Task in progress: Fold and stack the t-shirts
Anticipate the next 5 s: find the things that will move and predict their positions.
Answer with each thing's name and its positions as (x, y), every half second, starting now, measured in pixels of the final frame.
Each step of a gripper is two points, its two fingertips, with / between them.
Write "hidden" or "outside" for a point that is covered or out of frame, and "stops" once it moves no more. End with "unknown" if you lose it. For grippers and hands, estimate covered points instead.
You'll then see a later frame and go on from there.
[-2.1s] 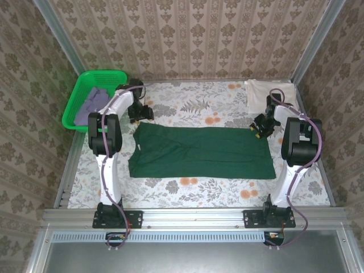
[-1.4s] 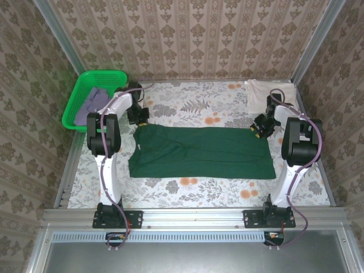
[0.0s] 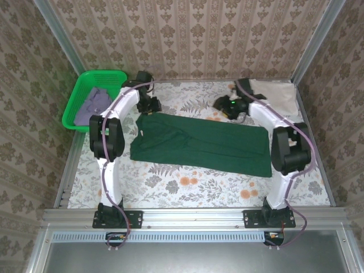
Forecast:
dark green t-shirt: (200, 144) (200, 144) (200, 144) (200, 144) (200, 144) (200, 144) (200, 144) (200, 144) (203, 142) (206, 140) (206, 138)
robot's left gripper: (151, 113)/(158, 111) (151, 126)/(157, 125) (150, 127)/(157, 125) (150, 127)/(157, 125) (150, 127)/(156, 125) (149, 127)/(157, 125) (148, 126)/(157, 124) (153, 123)/(163, 120) (160, 122)/(169, 116) (176, 102)/(184, 94) (182, 93)/(191, 84)
robot's right gripper: (215, 108)/(222, 113) (173, 123)/(180, 125) (167, 126)/(173, 127) (167, 130)/(170, 130) (172, 139)/(176, 139) (176, 147)/(181, 146) (185, 140)/(192, 139) (241, 134)/(249, 141) (246, 144)/(253, 151) (243, 153)/(250, 160) (237, 155)/(247, 162)

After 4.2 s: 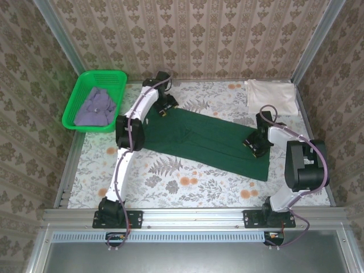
dark green t-shirt: (205, 141) (206, 139) (206, 137) (204, 135) (199, 134) (194, 134) stops
robot's left gripper: (166, 115)/(174, 109) (183, 93)/(191, 85) (173, 98)/(182, 91) (169, 110)/(179, 106) (186, 96)/(196, 92) (180, 91)/(191, 86) (164, 87)/(177, 82) (168, 127)/(180, 126) (163, 123)/(176, 123) stops
robot's right gripper: (246, 146)/(253, 153) (235, 158)/(244, 166) (230, 155)/(239, 160) (218, 170)/(226, 172) (199, 171)/(206, 174) (164, 161)/(173, 167) (190, 148)/(199, 152) (193, 175)/(202, 176) (188, 174)/(195, 173) (193, 177)/(194, 177) (196, 180)/(197, 180)

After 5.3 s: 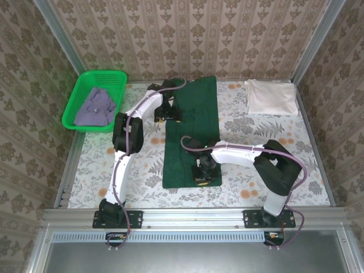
dark green t-shirt: (193, 134) (193, 134) (193, 134) (193, 134) (193, 134) (193, 136) (195, 120) (194, 116) stops
robot's left gripper: (162, 122)/(176, 122) (154, 123)/(169, 120) (159, 176)/(167, 173) (162, 182)/(172, 178) (165, 182)/(165, 182) (163, 183)/(163, 183) (169, 143)/(169, 143) (168, 116)/(168, 116) (167, 117)/(169, 115) (164, 117)/(168, 113) (183, 141)/(187, 139)
robot's right gripper: (200, 184)/(201, 184) (211, 165)/(220, 168) (216, 176)/(224, 179) (216, 179)/(222, 181) (220, 180)/(220, 181) (221, 184)/(221, 184) (220, 147)/(220, 147) (220, 120)/(220, 120) (217, 115)/(218, 117) (227, 120)/(230, 124) (213, 141)/(213, 141)

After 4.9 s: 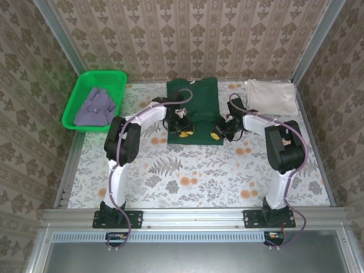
dark green t-shirt: (194, 113) (189, 123) (181, 135) (181, 135) (183, 135) stops
robot's left gripper: (187, 135)/(191, 133) (175, 151)/(179, 150) (163, 161)/(170, 159) (161, 144)/(168, 141) (161, 125)/(169, 121) (177, 131)/(183, 130) (164, 164)/(172, 163) (152, 175)/(161, 172) (147, 171)/(157, 166) (156, 175)/(162, 170) (156, 175)/(160, 172)
robot's right gripper: (212, 135)/(213, 136) (210, 153)/(210, 153) (209, 159)/(211, 160) (201, 146)/(204, 147) (204, 142)/(209, 147) (207, 136)/(212, 142) (200, 162)/(204, 165) (202, 167)/(207, 171) (206, 160)/(213, 166) (212, 168)/(218, 172) (212, 170)/(218, 173)

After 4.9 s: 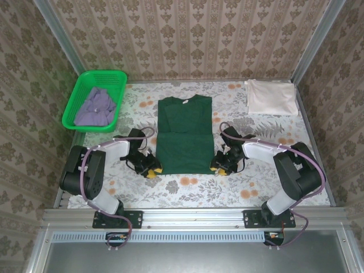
dark green t-shirt: (185, 135) (185, 135) (185, 136) (188, 146) (189, 143) (189, 136) (189, 132) (189, 128) (187, 134) (185, 145) (184, 148)
robot's left gripper: (156, 175)/(160, 172) (156, 175)/(158, 174) (156, 174)/(156, 174) (157, 183)/(157, 183) (159, 168)/(159, 168) (164, 127)/(164, 127) (161, 99)/(166, 92) (168, 106)/(173, 102) (172, 140)/(177, 138) (165, 164)/(172, 163) (150, 135)/(161, 132)
robot's right gripper: (212, 170)/(218, 173) (211, 170)/(215, 172) (213, 170)/(214, 170) (219, 183)/(219, 183) (218, 171)/(219, 171) (216, 133)/(216, 133) (215, 107)/(220, 112) (218, 120)/(221, 123) (204, 146)/(205, 147) (204, 162)/(209, 165) (197, 124)/(206, 127)

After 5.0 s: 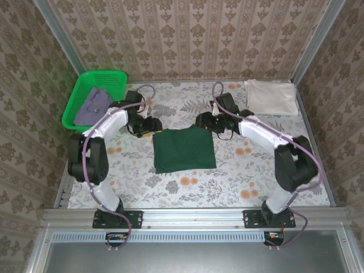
dark green t-shirt: (184, 148) (184, 148) (185, 147) (184, 147) (184, 147) (188, 142) (198, 129) (209, 117) (225, 108) (236, 89) (249, 87)
robot's left gripper: (150, 135)/(160, 131) (153, 136)/(159, 134) (155, 135)/(155, 135) (143, 131)/(155, 128) (137, 141)/(156, 137) (134, 143)/(153, 138) (134, 143)/(153, 138) (134, 149)/(152, 142) (133, 153)/(151, 146) (127, 158)/(146, 150) (124, 159)/(143, 151)
robot's right gripper: (197, 124)/(206, 127) (204, 129)/(210, 129) (211, 129)/(212, 129) (218, 127)/(232, 133) (204, 146)/(218, 149) (200, 150)/(212, 149) (196, 146)/(198, 146) (230, 120)/(232, 119) (245, 106)/(247, 106) (251, 79)/(252, 79) (262, 77)/(264, 77)

